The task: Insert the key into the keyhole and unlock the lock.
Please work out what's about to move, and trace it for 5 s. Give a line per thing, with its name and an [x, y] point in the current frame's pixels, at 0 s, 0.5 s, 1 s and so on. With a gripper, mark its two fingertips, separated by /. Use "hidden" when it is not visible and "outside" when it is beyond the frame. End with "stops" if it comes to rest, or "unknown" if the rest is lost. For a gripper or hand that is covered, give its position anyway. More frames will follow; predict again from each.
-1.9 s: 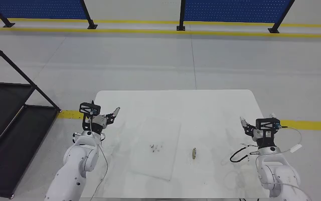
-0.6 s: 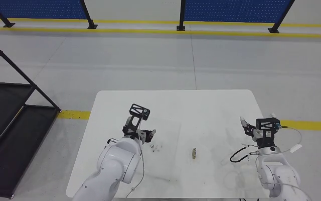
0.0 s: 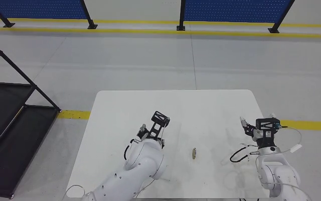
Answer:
key with round head: hidden hidden hidden hidden hidden hidden hidden [153, 146] hidden hidden [146, 142]
transparent plastic sheet: [156, 148] [156, 148] [156, 148] [156, 148] [156, 148] [156, 148] [157, 148] [156, 149] [151, 144] [145, 137] [145, 142]
robot's left gripper: [139, 127]/[165, 142] [138, 135]/[164, 149] [140, 139]/[158, 149] [146, 142]/[155, 147] [148, 141]/[157, 146] [152, 144]/[153, 145] [153, 144]/[154, 144] [153, 141]/[154, 141] [148, 136]/[148, 136] [145, 133]/[145, 133] [144, 134]/[144, 134]

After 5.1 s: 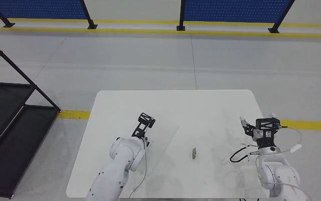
key with round head: [146, 142] [144, 139] [143, 139] [139, 136] hidden [143, 137] [142, 135] [136, 129] [132, 126] [130, 124] [127, 121]
transparent plastic sheet: [146, 144] [150, 145] [153, 146] [143, 142] [138, 145] stops
robot's left gripper: [144, 136]/[144, 136] [146, 138]/[147, 138] [147, 139]/[147, 139] [141, 134]/[141, 134] [135, 134]/[135, 134] [147, 137]/[147, 137] [147, 137]/[147, 137] [141, 129]/[141, 129] [139, 127]/[139, 127] [133, 121]/[133, 121] [130, 118]/[130, 117]

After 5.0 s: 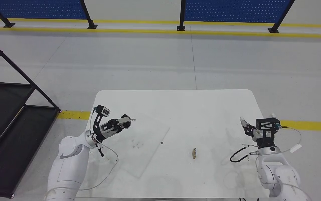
robot's right gripper: [239, 118]/[273, 116] [239, 118]/[273, 116] [239, 118]/[273, 116] [215, 120]/[246, 115] [198, 131]/[225, 125] [189, 140]/[215, 135] [187, 142]/[213, 136] [182, 149]/[210, 142] [182, 154]/[209, 148] [181, 153]/[208, 148] [183, 157]/[210, 150]

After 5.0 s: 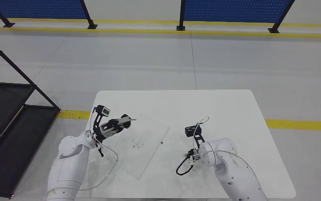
key with round head: [127, 121] [127, 121] [127, 121] [127, 121] [127, 121] [127, 121] [127, 121] [127, 121] [127, 121] [127, 121] [134, 124]
brass padlock: [194, 153] hidden hidden hidden [190, 146] [186, 139] [183, 136] [181, 135] [179, 134] stops
robot's left gripper: [130, 118]/[130, 117] [130, 118]/[130, 117] [130, 118]/[130, 117] [130, 118]/[130, 117] [130, 118]/[130, 117] [130, 118]/[130, 117] [130, 118]/[130, 117] [130, 118]/[130, 117] [130, 118]/[130, 117] [130, 118]/[130, 117] [141, 123]/[141, 123]
robot's right gripper: [183, 157]/[210, 150] [186, 156]/[202, 152] [188, 154]/[200, 151] [189, 155]/[197, 153] [192, 153]/[193, 153] [181, 138]/[182, 138] [179, 135]/[179, 135] [174, 135]/[174, 135] stops

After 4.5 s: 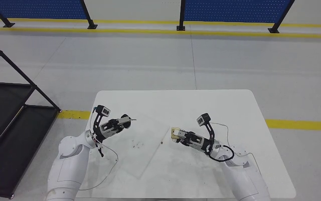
key with round head: [127, 121] [134, 124] [141, 127] [144, 128] [147, 128] [153, 130] [153, 132] [154, 134] [155, 135] stops
robot's left gripper: [130, 118]/[130, 117] [141, 123]/[141, 123] [148, 126]/[148, 125] [148, 126]/[148, 125] [153, 125]/[153, 125] [157, 127]/[157, 127] [157, 129]/[157, 129] [158, 131]/[158, 131] [159, 133]/[159, 132] stops

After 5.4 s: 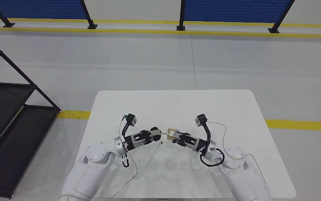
key with round head: [157, 134] [154, 134] [151, 134] [150, 131] [149, 128] [151, 129] [153, 132] [153, 133] [153, 135] [151, 137] [145, 141]
robot's left gripper: [161, 131]/[161, 131] [162, 131]/[162, 131] [156, 131]/[156, 131] [154, 130]/[154, 130] [152, 125]/[152, 125] [157, 132]/[157, 133] [158, 132]/[158, 132] [157, 137]/[157, 137] [156, 136]/[156, 136] [156, 139]/[156, 139] [148, 144]/[148, 144]

